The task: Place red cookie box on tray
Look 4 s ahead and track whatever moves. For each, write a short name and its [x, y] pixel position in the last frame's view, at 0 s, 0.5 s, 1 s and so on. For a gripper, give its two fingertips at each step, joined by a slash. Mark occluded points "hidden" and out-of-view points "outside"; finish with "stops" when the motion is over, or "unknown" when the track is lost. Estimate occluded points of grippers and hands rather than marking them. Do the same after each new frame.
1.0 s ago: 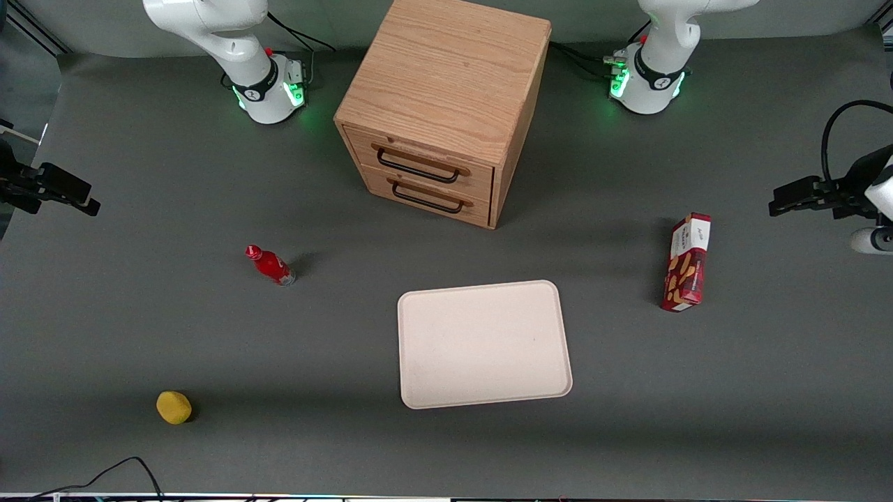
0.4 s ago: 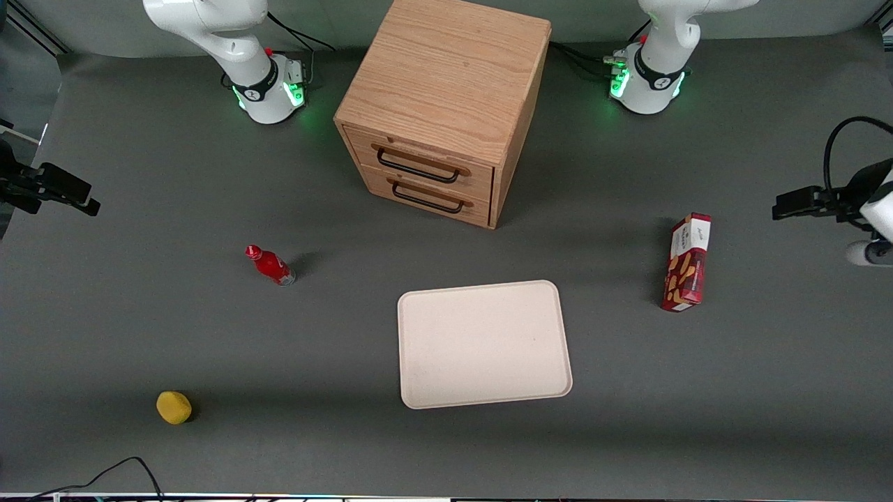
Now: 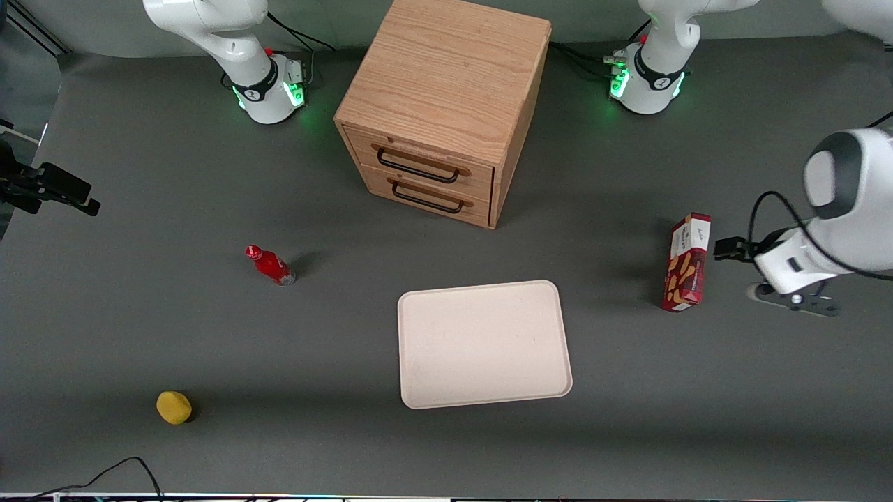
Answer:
red cookie box: [687, 262] [687, 262] [688, 263] [707, 269] [654, 264] [583, 302] [554, 326] [553, 331] [553, 335]
right gripper: [717, 243]/[714, 257] [681, 242]/[677, 252] [682, 240]/[677, 252] [702, 247]/[697, 261] [646, 243]/[642, 258] [568, 282]/[564, 296] [581, 278]/[578, 292] [656, 235]/[653, 251] [731, 193]/[729, 209]

